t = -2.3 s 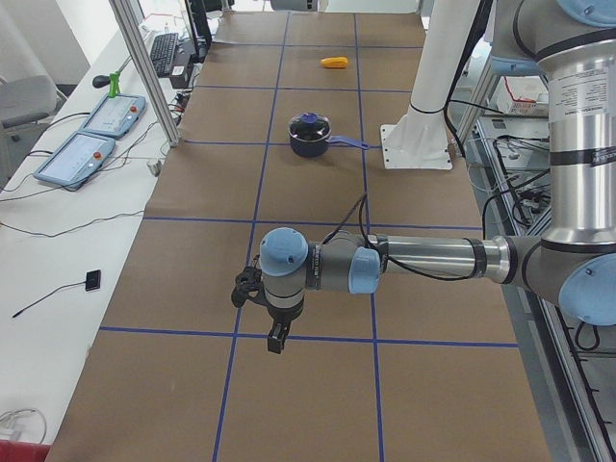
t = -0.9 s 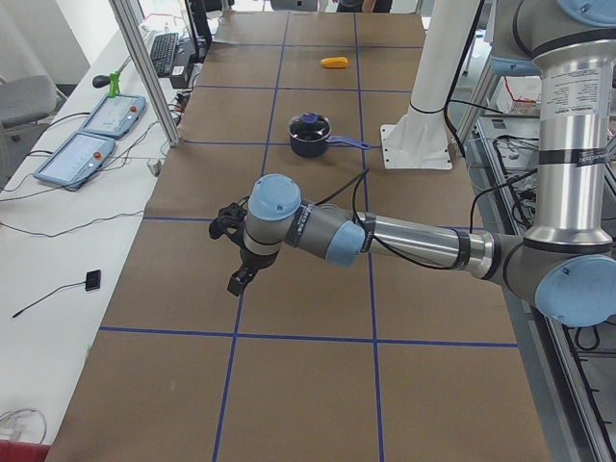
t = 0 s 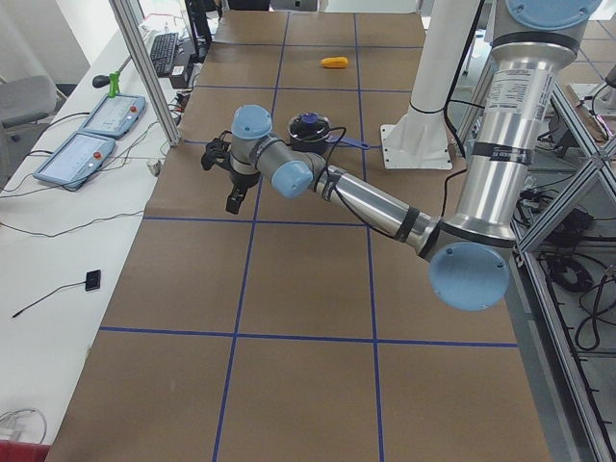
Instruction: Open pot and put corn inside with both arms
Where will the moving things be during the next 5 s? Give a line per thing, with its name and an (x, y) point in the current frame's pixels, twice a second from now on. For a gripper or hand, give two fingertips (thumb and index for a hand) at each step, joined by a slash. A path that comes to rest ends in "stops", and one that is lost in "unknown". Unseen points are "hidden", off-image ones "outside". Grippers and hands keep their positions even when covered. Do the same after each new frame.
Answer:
glass lid with blue knob: (309, 125) (309, 125) (309, 125) (309, 125) (309, 125) (308, 124) (307, 123) (295, 143) (285, 182) (288, 222) (292, 262)
human hand on the left: outside outside (93, 11)/(90, 15) (87, 32)/(83, 39) (80, 63)/(76, 71) (91, 68)/(90, 76) (101, 73)/(103, 80) (106, 75)/(110, 81) (107, 72)/(112, 77) (110, 67)/(115, 68) (112, 62)/(118, 61)
robot's left gripper: (235, 214)/(248, 190) (265, 166)/(271, 146) (300, 133)/(300, 117) (312, 122)/(310, 107) (312, 126)/(310, 112) (312, 127)/(310, 115) (311, 123)/(311, 114) (296, 138)/(299, 129) (276, 190)/(285, 179) (287, 240)/(297, 228) (287, 266)/(298, 254)

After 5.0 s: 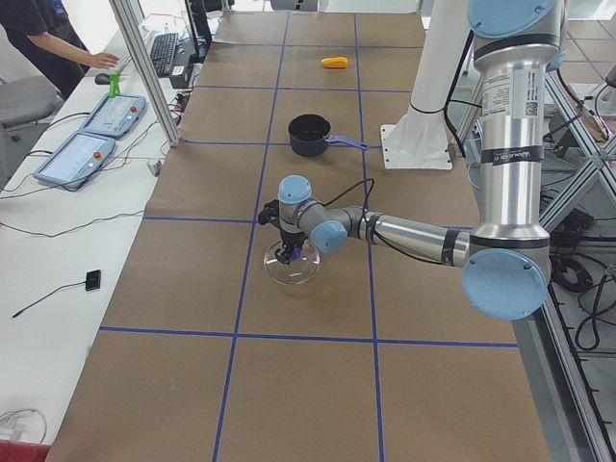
yellow corn cob: (334, 63) (334, 63) (334, 63) (334, 63) (334, 63) (334, 63) (334, 63) (334, 63) (334, 63) (333, 64) (317, 69)
green-handled tool: (115, 84) (115, 84) (115, 84) (115, 84) (117, 84) (125, 83) (132, 83) stops
human hand on the left: (113, 62)/(118, 60) (105, 74)/(110, 80) (105, 74)/(110, 81) (109, 69)/(114, 75) (124, 53)/(129, 57) (125, 49)/(130, 54) (125, 47)/(130, 51) (115, 58)/(119, 62) (105, 72)/(110, 77) (106, 75)/(113, 81) (106, 76)/(113, 81)
robot's left gripper: (287, 265)/(298, 253) (287, 271)/(298, 259) (281, 269)/(298, 250) (254, 274)/(272, 251) (246, 309)/(265, 280) (259, 325)/(277, 293) (260, 324)/(277, 293) (260, 324)/(277, 293) (261, 325)/(279, 294) (267, 331)/(285, 300) (274, 336)/(292, 305)
robot's right gripper: (298, 12)/(294, 4) (298, 12)/(294, 4) (298, 13)/(294, 4) (296, 21)/(294, 13) (302, 39)/(301, 31) (313, 56)/(313, 47) (320, 63)/(319, 54) (325, 69)/(323, 60) (329, 71)/(328, 66) (329, 72)/(328, 68) (313, 76)/(312, 73)

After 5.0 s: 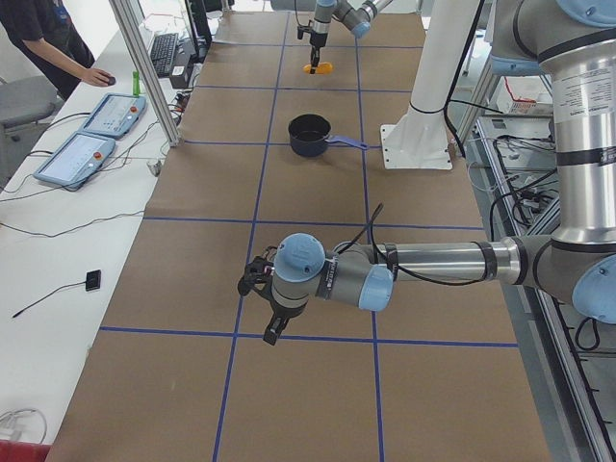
yellow corn cob: (318, 68) (308, 86) (304, 107) (306, 128) (307, 132) (308, 137) stops
human hand on the left: (107, 76)/(114, 82) (92, 62)/(93, 69) (87, 38)/(85, 45) (93, 8)/(92, 13) outside outside outside outside outside outside outside
robot's left gripper: (274, 336)/(292, 305) (277, 339)/(293, 307) (286, 347)/(301, 314) (288, 348)/(302, 315) (290, 350)/(304, 317) (291, 349)/(305, 315) (299, 329)/(308, 295) (302, 321)/(311, 287) stops
robot's right gripper: (313, 76)/(313, 73) (295, 90)/(296, 86) (295, 116)/(296, 111) (299, 135)/(301, 128) (283, 120)/(286, 107) (255, 71)/(257, 60) (263, 39)/(261, 28) (294, 22)/(292, 12) (305, 10)/(305, 2) stops

